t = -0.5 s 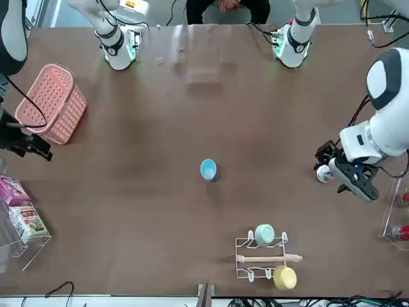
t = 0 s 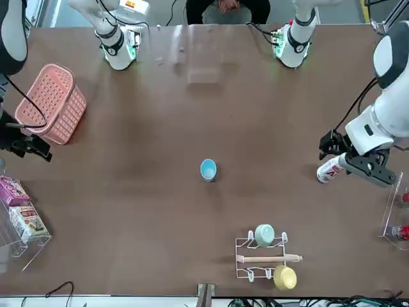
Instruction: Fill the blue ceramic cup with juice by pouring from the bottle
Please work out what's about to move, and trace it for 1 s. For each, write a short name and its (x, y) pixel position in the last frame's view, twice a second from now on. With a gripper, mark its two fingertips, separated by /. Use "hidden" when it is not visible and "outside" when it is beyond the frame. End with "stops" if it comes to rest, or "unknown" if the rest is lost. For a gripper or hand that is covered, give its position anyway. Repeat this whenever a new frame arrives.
right gripper: (321, 159)/(320, 148) (336, 139)/(336, 129) (350, 132)/(348, 124)

